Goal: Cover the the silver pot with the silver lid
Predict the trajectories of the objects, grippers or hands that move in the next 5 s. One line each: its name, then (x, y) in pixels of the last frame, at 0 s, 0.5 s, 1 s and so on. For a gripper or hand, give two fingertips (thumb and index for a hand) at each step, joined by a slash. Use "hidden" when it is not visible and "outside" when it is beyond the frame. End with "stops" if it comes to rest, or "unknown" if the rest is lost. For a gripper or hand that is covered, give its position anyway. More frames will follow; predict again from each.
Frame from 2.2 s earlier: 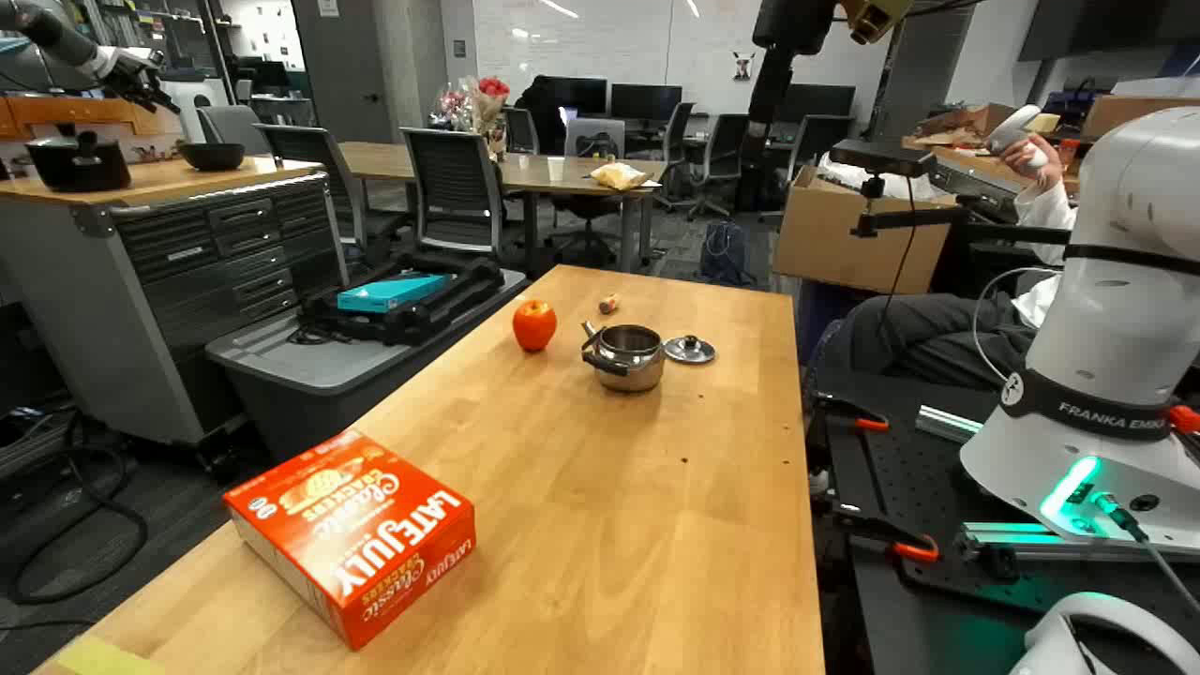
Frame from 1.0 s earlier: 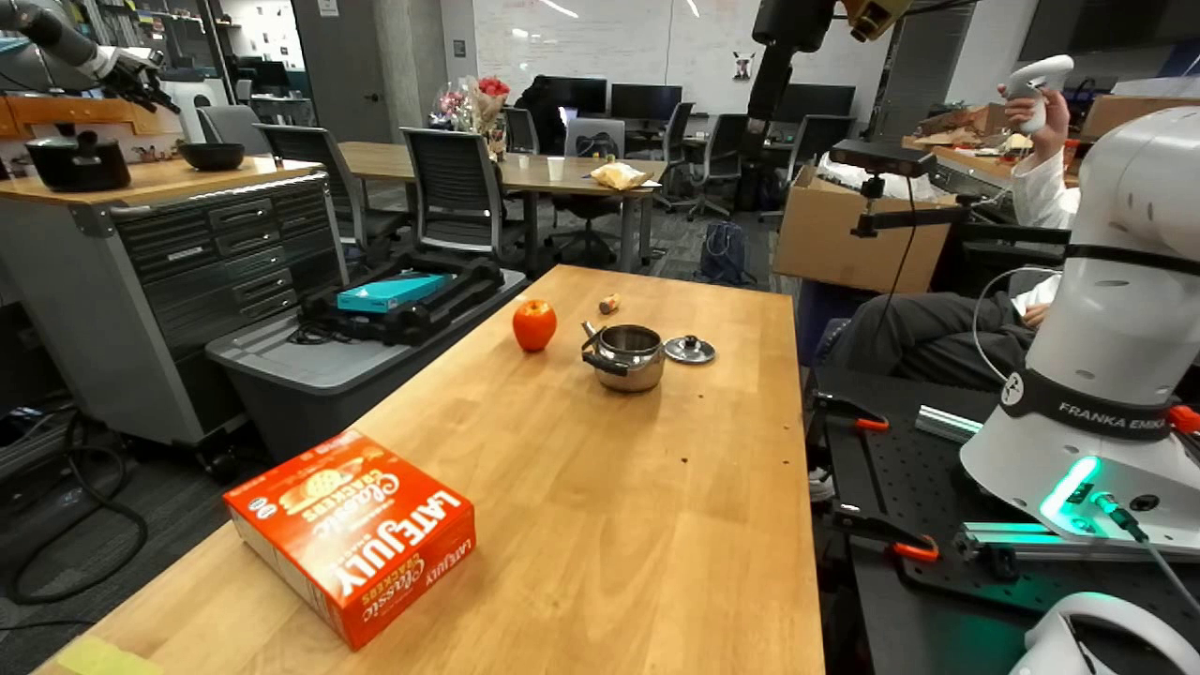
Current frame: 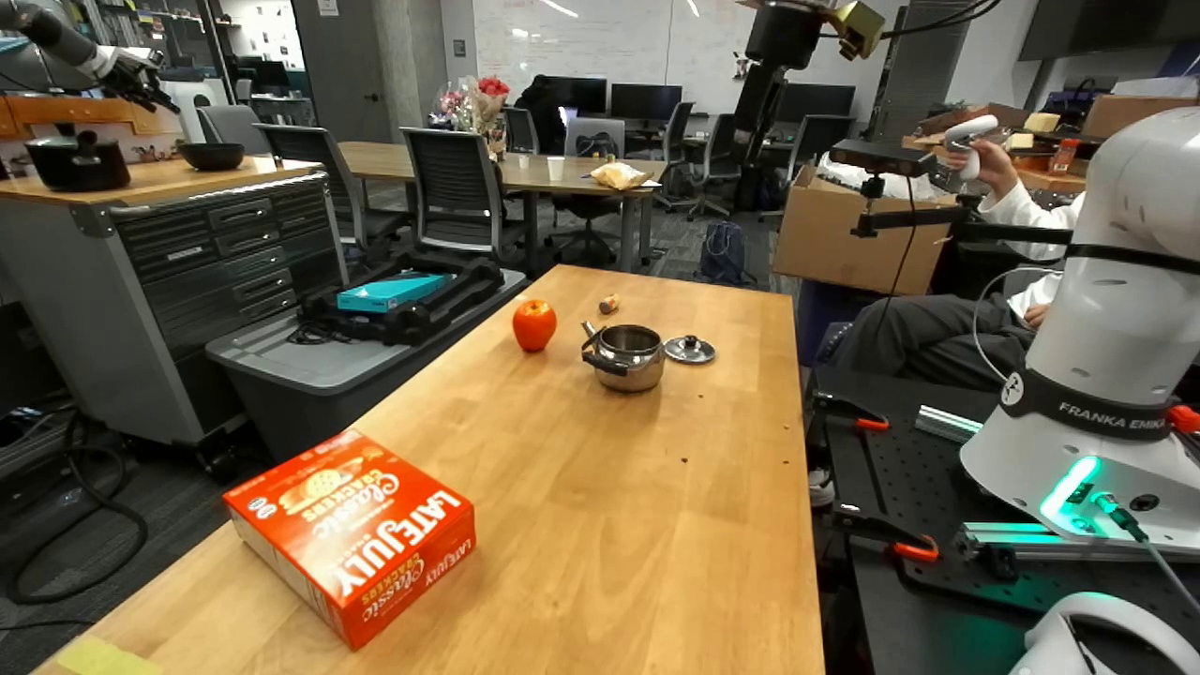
human hand: (973, 144)/(941, 156) (956, 172)/(930, 185) (949, 197)/(932, 210) (955, 218)/(937, 228) (962, 238)/(941, 246) (972, 255)/(948, 263) (981, 272)/(955, 281) (981, 277)/(955, 286) stops
gripper: (748, 160)/(736, 164) (742, 176)/(720, 180) (730, 198)/(703, 203) (720, 223)/(691, 227) (707, 245)/(681, 252) (706, 272)/(682, 282) (703, 300)/(680, 314) (698, 317)/(675, 332) (699, 321)/(676, 336) (695, 330)/(680, 341) (691, 336)/(684, 341)

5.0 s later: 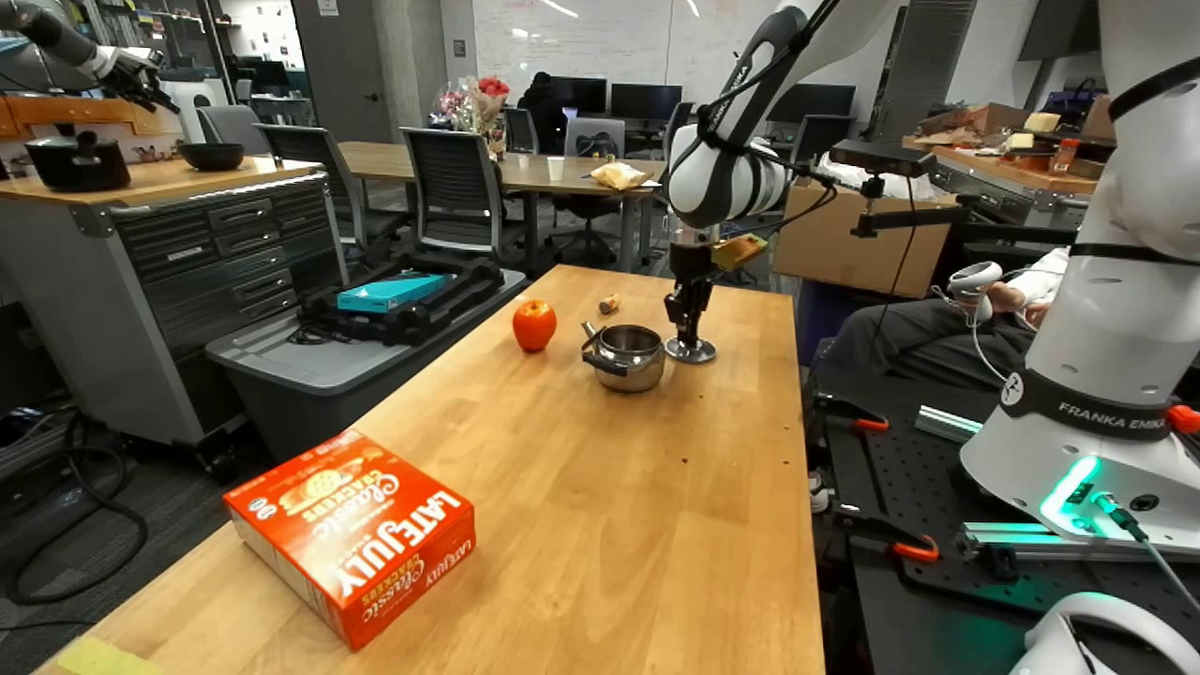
silver lid with black knob: (690, 349) (688, 345) (682, 327) (672, 302) (658, 292) (642, 294) (633, 301) (624, 312) (623, 319) (626, 323) (629, 327)
human hand: (981, 283)/(952, 292) (983, 258)/(955, 267) (979, 219)/(953, 229) (978, 197)/(954, 208) (965, 199)/(941, 211) (950, 213)/(924, 228) (944, 220)/(917, 234) (947, 228)/(919, 240) (955, 232)/(928, 244) stops
gripper: (691, 336)/(684, 341) (690, 335)/(684, 340) (680, 312)/(674, 317) (678, 287)/(672, 292) (659, 276)/(654, 280) (642, 278)/(638, 283) (635, 284)/(630, 289) (621, 297)/(617, 302) (622, 306)/(618, 311) (628, 309)/(624, 314) (634, 313)/(629, 319)

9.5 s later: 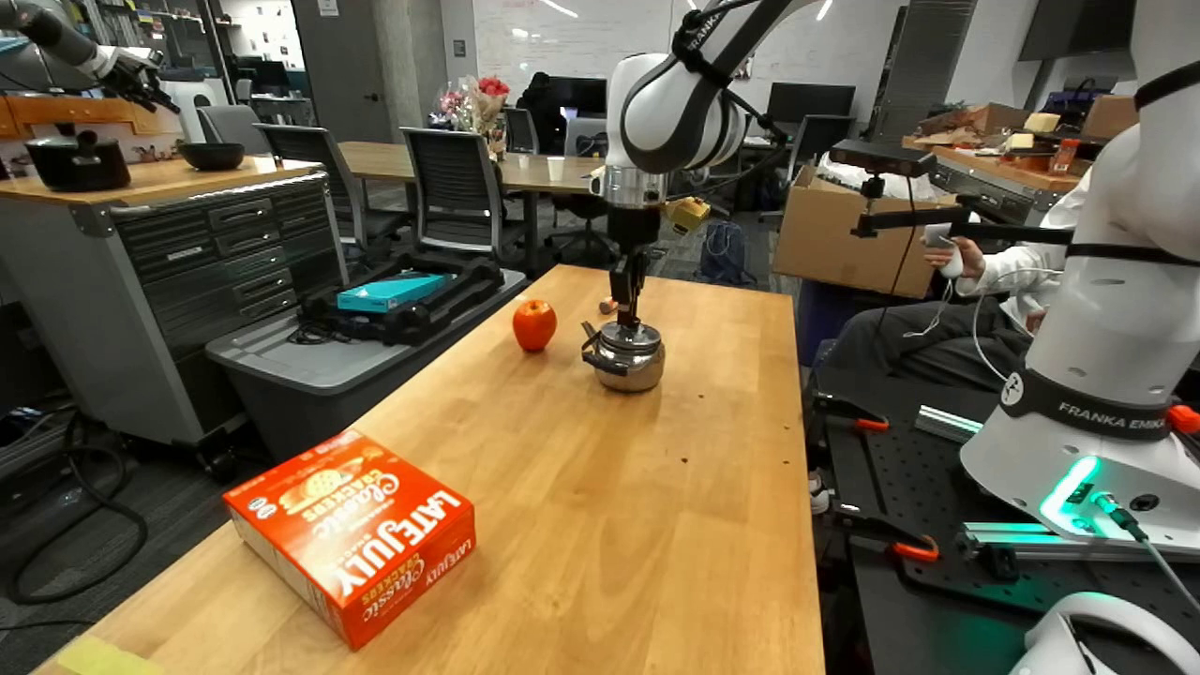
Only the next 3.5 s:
human hand: (952, 236)/(924, 257) (954, 240)/(927, 260) (956, 243)/(930, 262) (955, 240)/(928, 259) (956, 229)/(928, 242) (967, 173)/(939, 189) (996, 151)/(966, 168) (1016, 139)/(984, 156)
gripper: (629, 319)/(625, 324) (632, 319)/(627, 325) (635, 318)/(631, 323) (638, 315)/(632, 325) (638, 297)/(625, 315) (630, 278)/(617, 295) (644, 253)/(632, 269) (675, 234)/(665, 246)

